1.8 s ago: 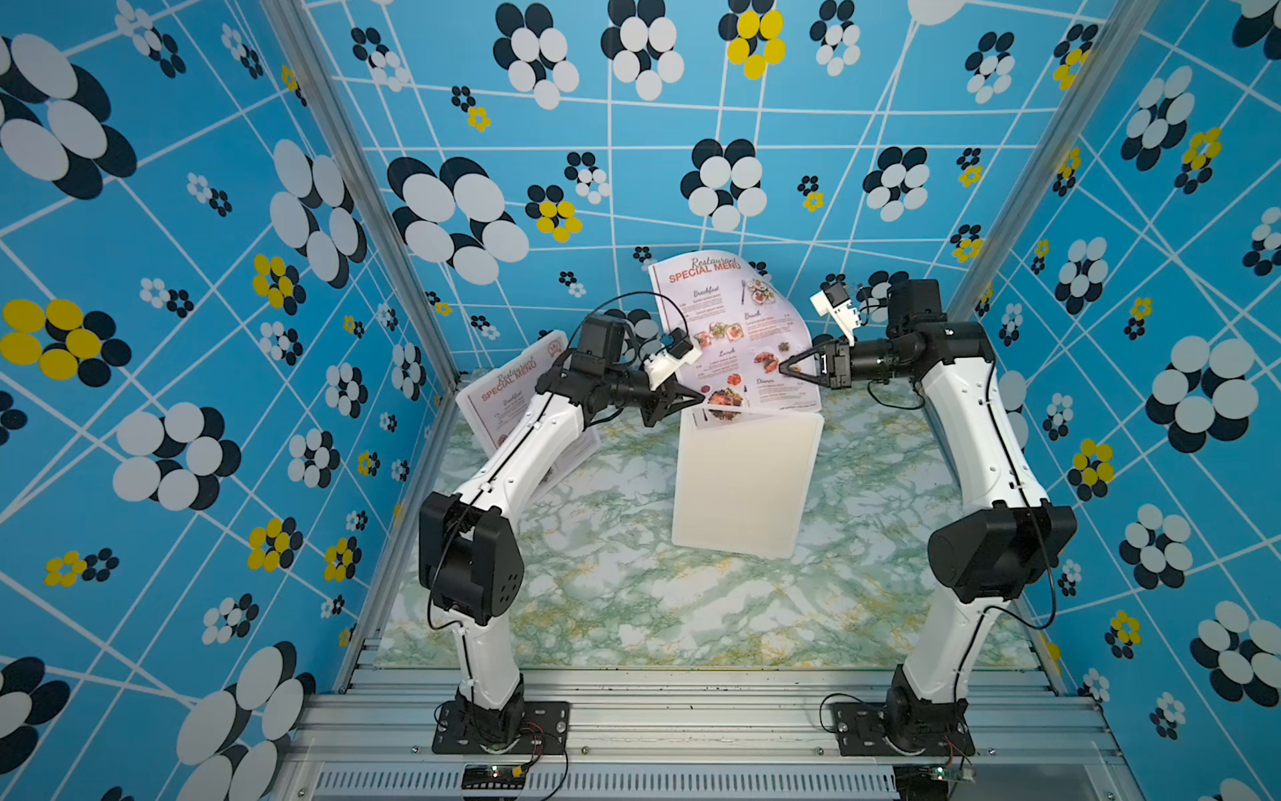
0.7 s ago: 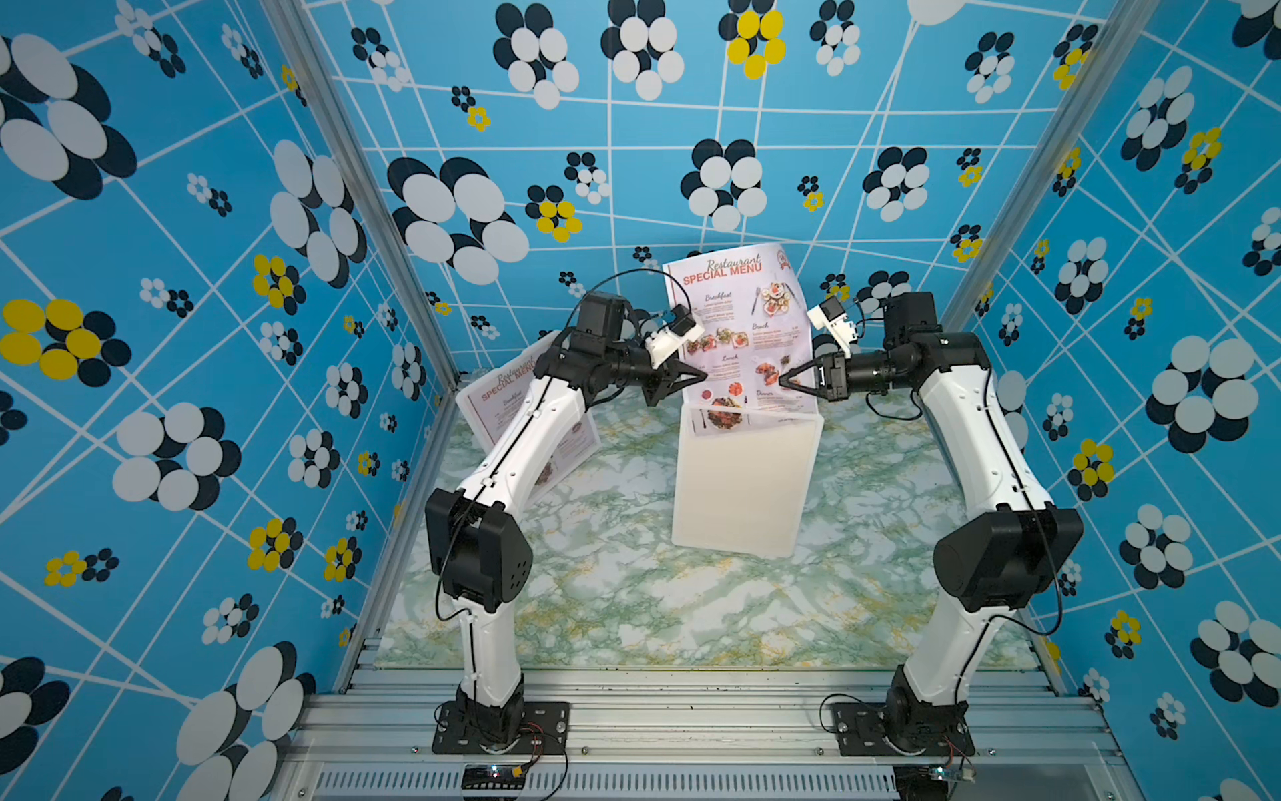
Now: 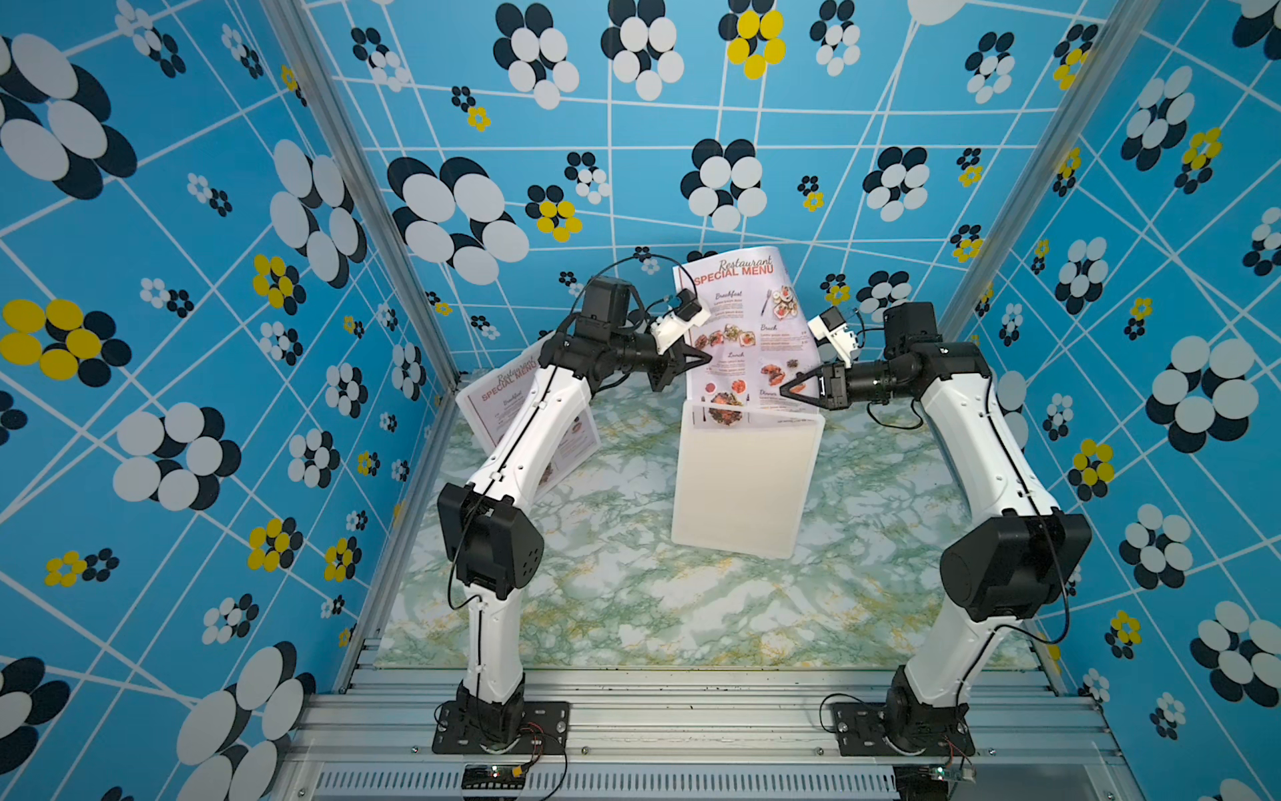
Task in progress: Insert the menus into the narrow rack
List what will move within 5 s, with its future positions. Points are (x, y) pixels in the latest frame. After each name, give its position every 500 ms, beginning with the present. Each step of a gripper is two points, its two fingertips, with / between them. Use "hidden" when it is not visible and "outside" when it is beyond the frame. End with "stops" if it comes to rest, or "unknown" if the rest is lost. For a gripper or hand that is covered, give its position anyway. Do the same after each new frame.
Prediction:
printed special menu sheet: (747, 340) (753, 340) (761, 340) (765, 340) (766, 342) (770, 348) (769, 362) (770, 363) (771, 370) (769, 388) (769, 404)
robot's left gripper: (710, 357)/(711, 358) (718, 352)/(719, 354) (719, 356)/(721, 362) (713, 344)/(714, 347) (716, 341)/(716, 342) (723, 334)/(725, 337) (720, 359)/(721, 363) (717, 344)/(723, 356) (716, 339)/(726, 358) (712, 339)/(723, 360) (698, 334)/(720, 371)
robot's right gripper: (781, 391)/(782, 391) (783, 385)/(788, 383) (784, 364)/(791, 362) (790, 362)/(790, 362) (793, 364)/(793, 364) (794, 373)/(794, 373) (792, 390)/(794, 390) (803, 350)/(809, 347) (805, 356)/(806, 356) (801, 382)/(801, 382) (801, 400)/(805, 399)

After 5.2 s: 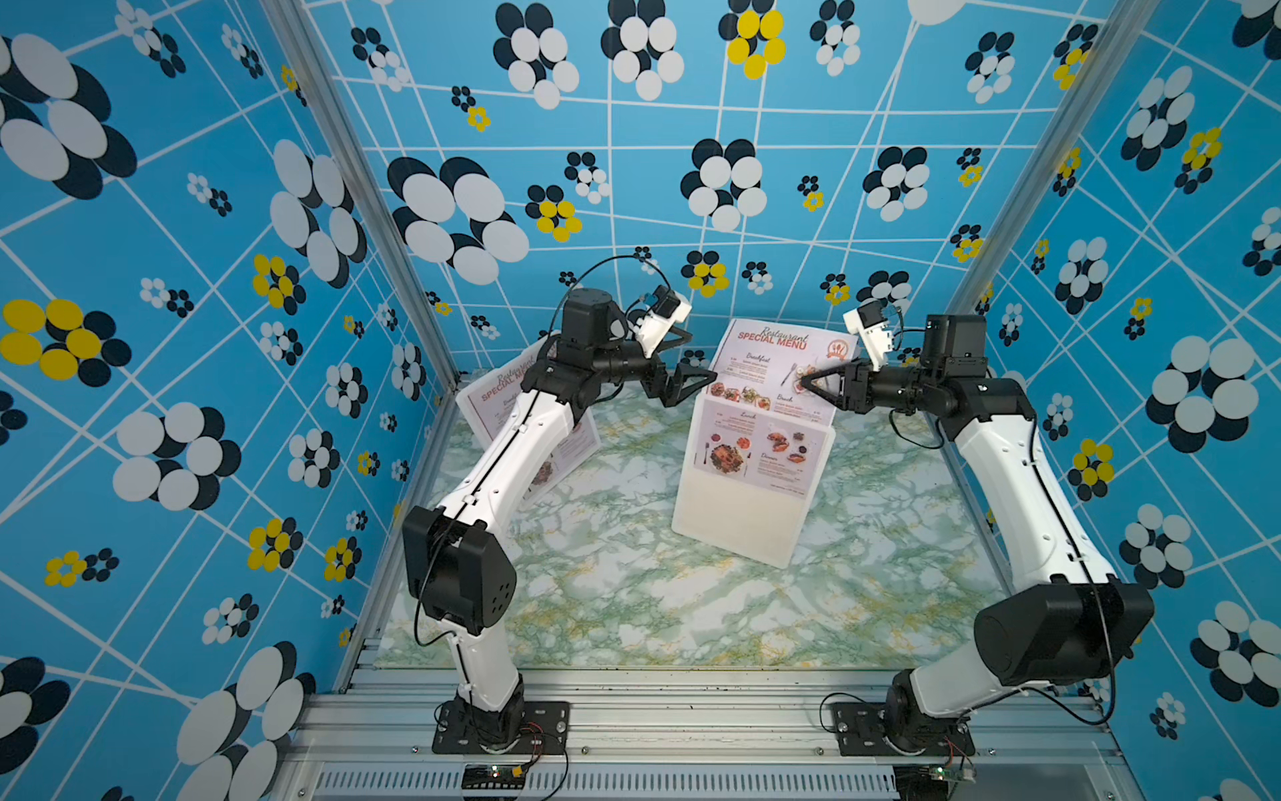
printed special menu sheet: (769, 409) (766, 413) (765, 428) (766, 437) (764, 440) (762, 449) (761, 461) stops
robot's left gripper: (691, 338)/(715, 375) (677, 338)/(702, 375) (677, 341)/(702, 377) (677, 345)/(701, 381) (675, 344)/(700, 381) (675, 343)/(700, 381) (675, 344)/(700, 381) (675, 350)/(700, 386) stops
robot's right gripper: (802, 381)/(811, 378) (809, 370)/(809, 369) (805, 387)/(805, 387) (803, 409)/(806, 408) (808, 388)/(814, 386) (805, 398)/(806, 398) (803, 413)/(803, 413) (799, 420)/(806, 418) (801, 416)/(801, 416) (798, 424)/(799, 423) (795, 426)/(825, 421)

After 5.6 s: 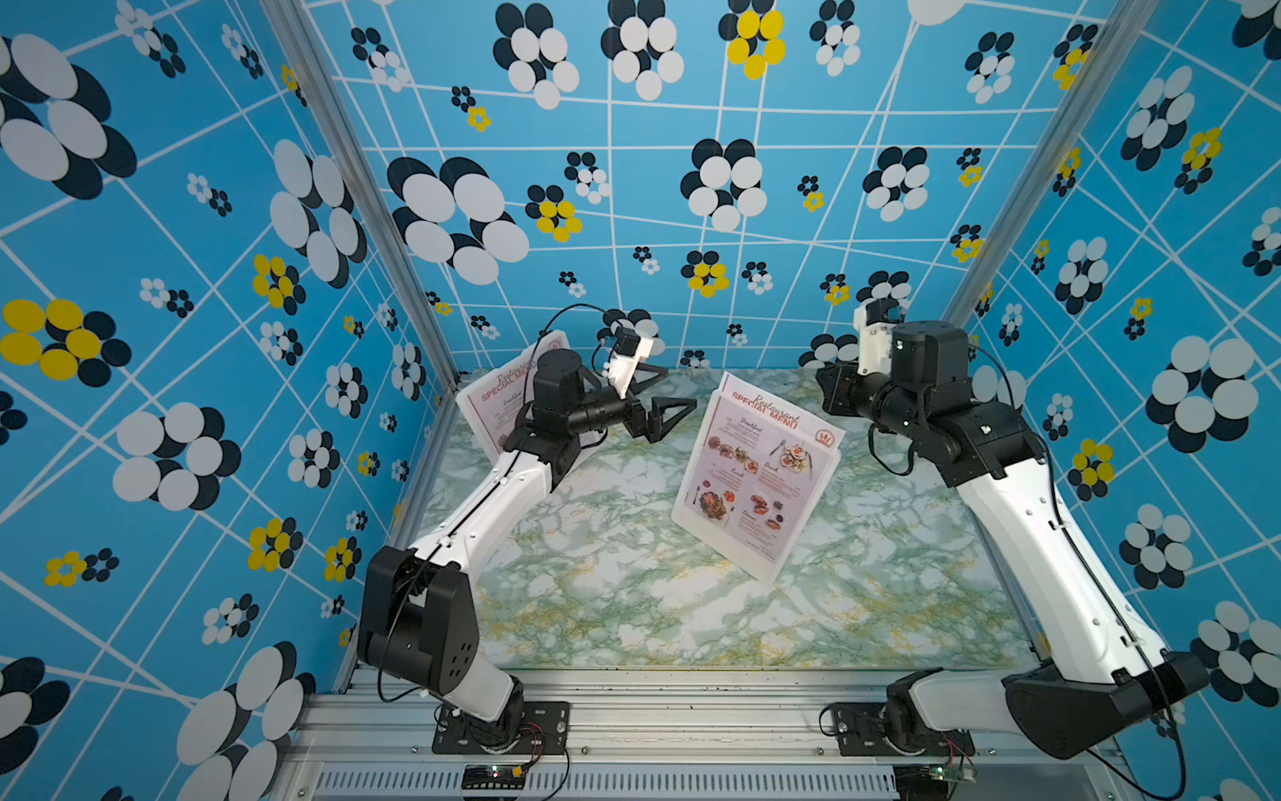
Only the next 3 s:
robot's left gripper: (669, 373)/(695, 403) (665, 375)/(697, 406) (665, 382)/(698, 412) (665, 388)/(699, 418) (587, 388)/(636, 407) (480, 470)/(535, 463) (508, 494)/(555, 492)
robot's right gripper: (818, 373)/(825, 374) (793, 388)/(794, 388) (786, 409)/(787, 409) (788, 417)/(793, 417) (861, 385)/(924, 398) (860, 479)/(914, 494) (841, 496)/(891, 504)

